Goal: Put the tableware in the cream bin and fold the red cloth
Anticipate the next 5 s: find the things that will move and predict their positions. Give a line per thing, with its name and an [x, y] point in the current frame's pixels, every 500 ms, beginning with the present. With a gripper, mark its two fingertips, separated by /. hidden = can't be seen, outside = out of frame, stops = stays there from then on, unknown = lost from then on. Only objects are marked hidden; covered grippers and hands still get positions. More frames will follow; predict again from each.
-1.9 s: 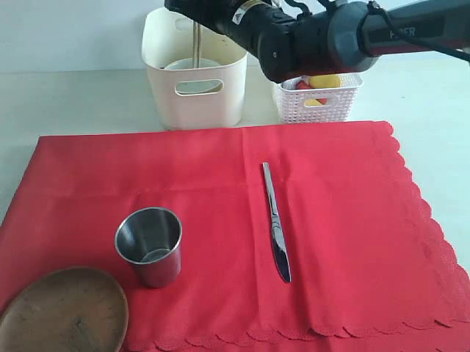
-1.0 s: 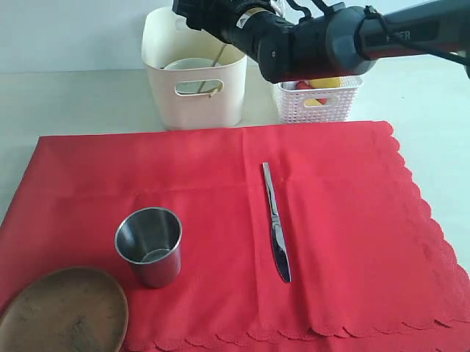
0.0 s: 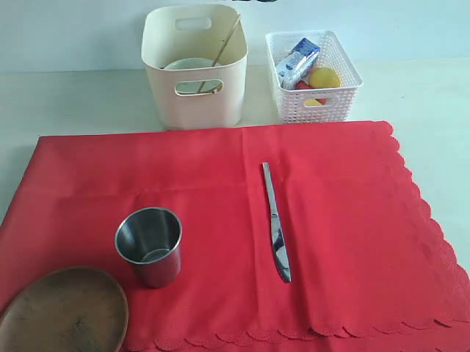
steel table knife: [276, 222] [276, 222] [276, 222] [276, 222] [278, 223] [281, 211] [263, 161] [262, 160] [256, 150] [226, 57] [192, 12]
robot's right gripper: outside [223, 64]/[223, 64] [265, 150]/[266, 150] [256, 197]/[275, 192] [265, 206]/[284, 202] [271, 202]/[278, 200] [251, 143]/[258, 142] [250, 142]/[257, 140] [243, 132]/[250, 131] [226, 52]/[234, 52] outside

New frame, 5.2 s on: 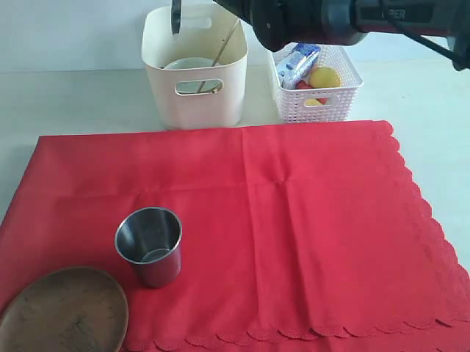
wooden chopsticks: [219, 56] [229, 47] [229, 47] hidden hidden hidden hidden hidden hidden [229, 47] [228, 48]
steel table knife: [176, 6] [187, 62] [187, 62] hidden hidden hidden hidden hidden hidden [187, 62] [186, 62]
steel cup: [149, 246] [149, 246] [149, 246] [149, 246] [149, 247] [149, 248] [149, 249] [142, 235] [157, 169] [170, 53] [180, 29]
robot's right gripper: outside outside [172, 117]/[184, 113] [134, 185]/[169, 165] [152, 238]/[185, 216] [168, 230]/[171, 229] [168, 230]/[170, 229] [163, 222]/[165, 221] [174, 147]/[176, 146] [187, 31]/[189, 31] [206, 16]/[209, 17]

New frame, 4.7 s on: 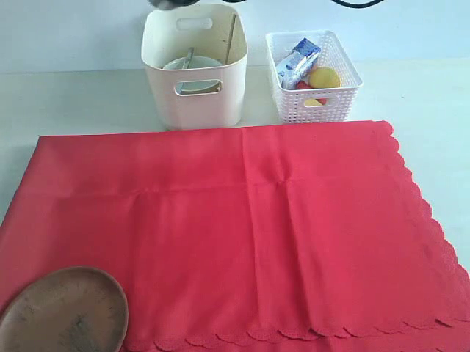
steel cup: [170, 1] [186, 48] [198, 87] hidden hidden hidden [198, 87] hidden hidden [198, 87] [198, 87]
brown wooden plate: [63, 316] [63, 316] [63, 316] [63, 316] [63, 316] [63, 316] [55, 327] [53, 246] [85, 129] [146, 31] [172, 45]
robot's right gripper: outside [199, 20]/[213, 28] [190, 19]/[230, 34] [161, 104]/[200, 102] [84, 255]/[127, 233] [83, 305]/[123, 278] [93, 314]/[105, 307] [94, 255]/[102, 252] [123, 117]/[129, 120] [209, 22]/[213, 27] [224, 19]/[227, 24]

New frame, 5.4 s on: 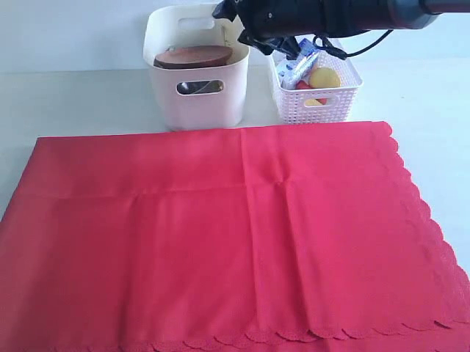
robot's right gripper: [214, 12]/[239, 38] [224, 40]/[224, 40] [276, 14]/[277, 14] [316, 107]/[317, 107] [373, 205]/[373, 205] [384, 193]/[384, 193] [384, 192]/[384, 192] [384, 192]/[384, 192] [384, 190]/[384, 190] [384, 183]/[384, 183] [384, 182]/[384, 182]

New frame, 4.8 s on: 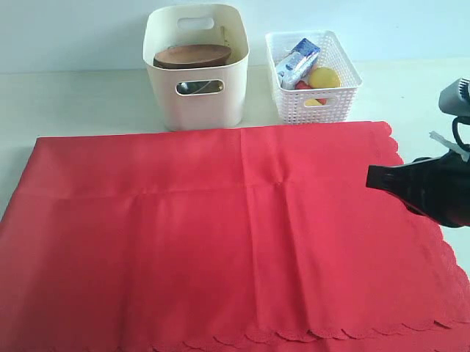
red scalloped cloth: [228, 242] [228, 242] [228, 242] [228, 242] [212, 243] [206, 236] [252, 232] [296, 232] [318, 236] [322, 240] [322, 243]
robot's left gripper: outside [0, 205]/[2, 205] outside/[41, 204] [49, 223]/[85, 214] [43, 226]/[46, 226] [38, 189]/[41, 189] [210, 110]/[212, 110] [350, 131]/[353, 131] [381, 133]/[384, 134] [391, 141]/[416, 144] [371, 143]/[435, 146]
robot's right gripper: [384, 182]/[384, 182] [384, 182]/[384, 182] [384, 182]/[384, 182] [384, 175]/[384, 175] [378, 194]/[379, 194] [375, 259]/[375, 259] [375, 258]/[375, 258] [380, 211]/[380, 212] outside outside outside

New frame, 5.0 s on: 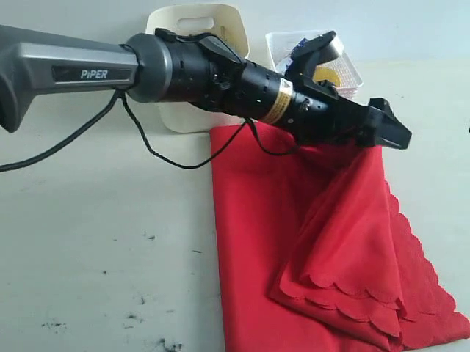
red scalloped cloth: [322, 243] [322, 239] [322, 235] [322, 235] [326, 234] [333, 233] stops
robot's left gripper: [371, 143]/[435, 146] [435, 114]/outside [379, 53]/[406, 47] [332, 123]/[333, 123] [299, 199]/[299, 199] [298, 208]/[298, 208] [300, 210]/[300, 210] [300, 210]/[301, 210] [303, 197]/[303, 197] [260, 59]/[260, 59] [136, 86]/[136, 86]
robot's right gripper: outside outside [457, 153]/[457, 153] [353, 165]/[353, 165] [339, 212]/[339, 212] [433, 189]/[433, 189] [322, 205]/[322, 205] [457, 215]/[457, 215] [433, 91]/[433, 91] [366, 173]/[366, 173] [388, 212]/[388, 212]

